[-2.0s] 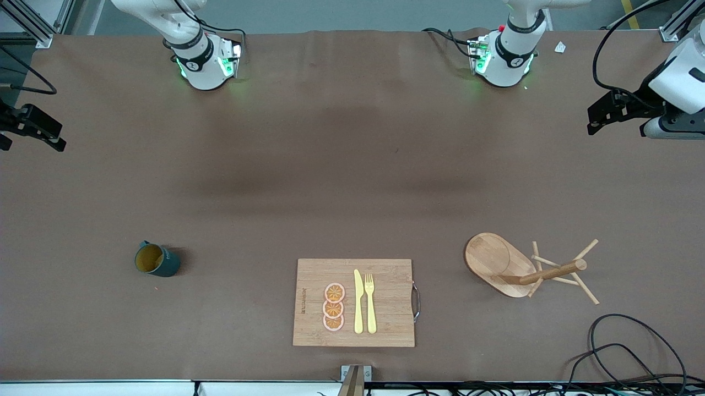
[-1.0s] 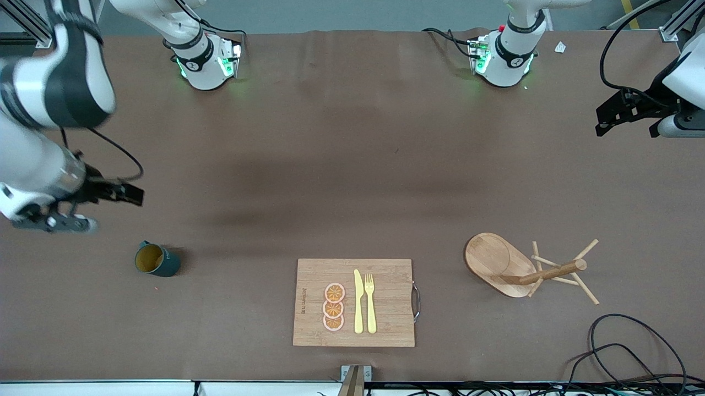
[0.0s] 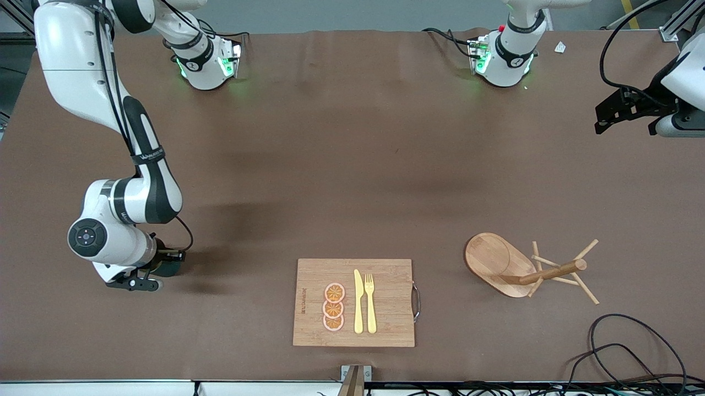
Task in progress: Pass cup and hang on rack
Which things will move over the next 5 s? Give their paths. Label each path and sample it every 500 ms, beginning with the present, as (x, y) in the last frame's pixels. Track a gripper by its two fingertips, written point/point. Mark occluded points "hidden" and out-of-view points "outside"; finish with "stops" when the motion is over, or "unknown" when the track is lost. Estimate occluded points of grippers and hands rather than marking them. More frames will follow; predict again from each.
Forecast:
dark teal cup: (161, 261) (165, 267) (232, 253) (363, 205) (374, 199) stops
robot's left gripper: (598, 131)/(647, 132) (597, 133)/(646, 133) (596, 136)/(644, 137) (597, 136)/(646, 137) (596, 138)/(644, 139) (591, 141)/(638, 142) (556, 142)/(603, 145) (454, 157)/(496, 155) (385, 172)/(417, 157) (360, 174)/(386, 156) (357, 166)/(383, 154)
robot's right gripper: (162, 256)/(179, 258) (163, 261)/(165, 261) (238, 254)/(240, 254) (364, 206)/(366, 206) (383, 197)/(386, 197) (357, 207)/(384, 209) (218, 245)/(257, 244) (110, 252)/(151, 256) (51, 222)/(94, 225) (22, 183)/(67, 186) (23, 170)/(69, 174)

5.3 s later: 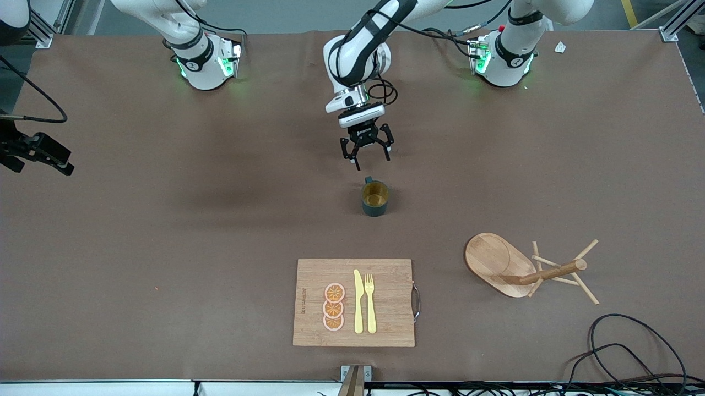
dark teal cup: (374, 198) (374, 198) (374, 198) (374, 198) (374, 198) (374, 200) (374, 208) (381, 211) (387, 213) (398, 217) (441, 232)
robot's left gripper: (360, 170)/(387, 161) (360, 173)/(387, 169) (361, 179)/(386, 175) (361, 184)/(384, 180) (364, 189)/(386, 186) (363, 193)/(383, 190) (367, 195)/(375, 194) (359, 195)/(366, 193) (344, 190)/(351, 187) (386, 202)/(393, 198) (445, 224)/(451, 218)

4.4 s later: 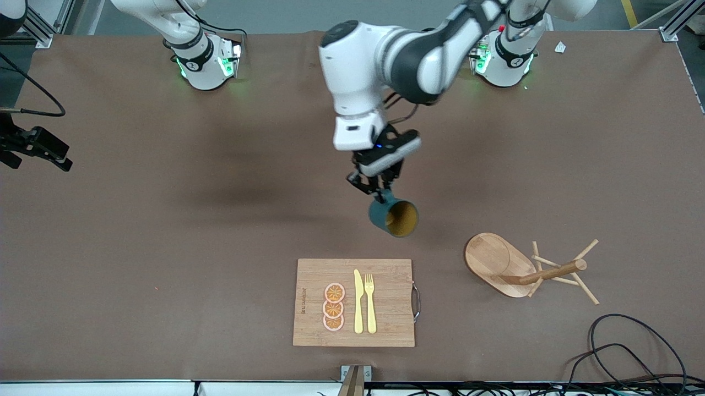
dark teal cup: (393, 216) (437, 230) (472, 244) (484, 251) (491, 253) (503, 254) (517, 256) (532, 258) stops
robot's left gripper: (379, 200)/(386, 196) (440, 222)/(446, 216) (473, 236)/(477, 230) (491, 247)/(492, 239) (508, 250)/(508, 242) (521, 254)/(521, 245) (528, 254)/(528, 246) (547, 257)/(546, 249) (544, 259)/(543, 248) (554, 270)/(549, 234) (540, 242)/(550, 208)

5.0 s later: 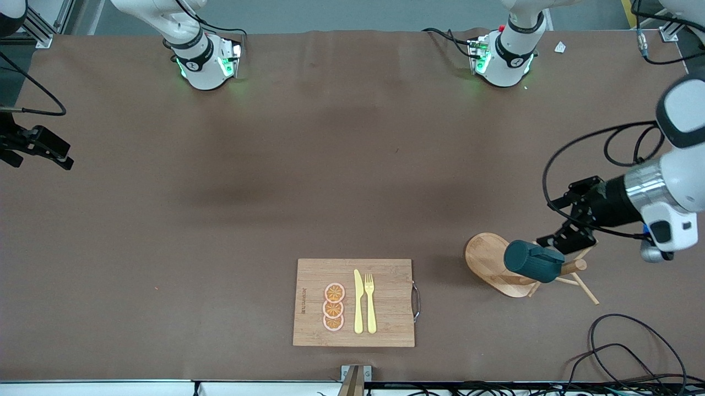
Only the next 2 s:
robot's left gripper: (540, 242)/(550, 208) (527, 191)/(562, 171) (557, 145)/(604, 134) (578, 121)/(626, 116) (593, 114)/(640, 110)

